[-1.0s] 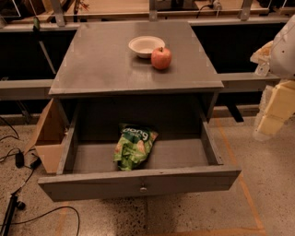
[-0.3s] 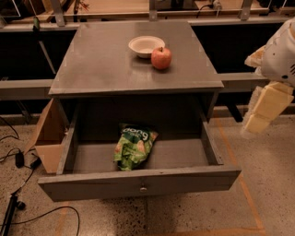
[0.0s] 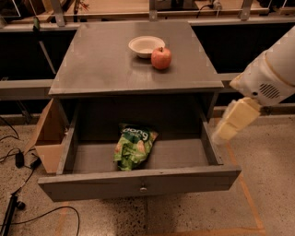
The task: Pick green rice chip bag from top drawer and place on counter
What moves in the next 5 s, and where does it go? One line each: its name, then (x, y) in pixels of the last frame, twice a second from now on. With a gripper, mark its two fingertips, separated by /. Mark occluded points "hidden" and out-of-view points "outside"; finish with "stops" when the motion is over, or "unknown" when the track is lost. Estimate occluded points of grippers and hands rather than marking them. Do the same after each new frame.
green rice chip bag: (134, 146) (134, 146) (134, 146) (134, 146) (134, 146) (125, 145) (116, 144) (109, 144) (106, 143) (106, 142) (114, 139)
robot gripper: (216, 141)/(222, 127) (175, 134)/(188, 130) (141, 127)/(158, 128) (126, 126)/(142, 128) (117, 140)/(133, 141) (112, 146)/(126, 145) (106, 151)/(120, 148) (102, 155)/(113, 151) (100, 155)/(106, 152) (102, 151)/(106, 149) (112, 147)/(115, 146)

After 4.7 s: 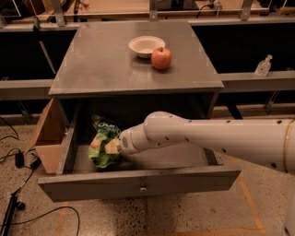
green rice chip bag: (106, 142) (118, 138) (131, 132) (139, 121) (139, 103) (137, 83) (124, 68) (110, 60) (99, 62) (92, 63) (93, 64)
robot gripper: (102, 149)/(106, 148) (117, 146)/(120, 145) (131, 140)/(134, 139) (141, 127)/(144, 127) (144, 105)/(146, 106) (143, 80)/(146, 83) (131, 63)/(134, 67) (116, 56)/(119, 60) (102, 56)/(106, 60) (93, 57)/(97, 60) (86, 58)/(97, 64)

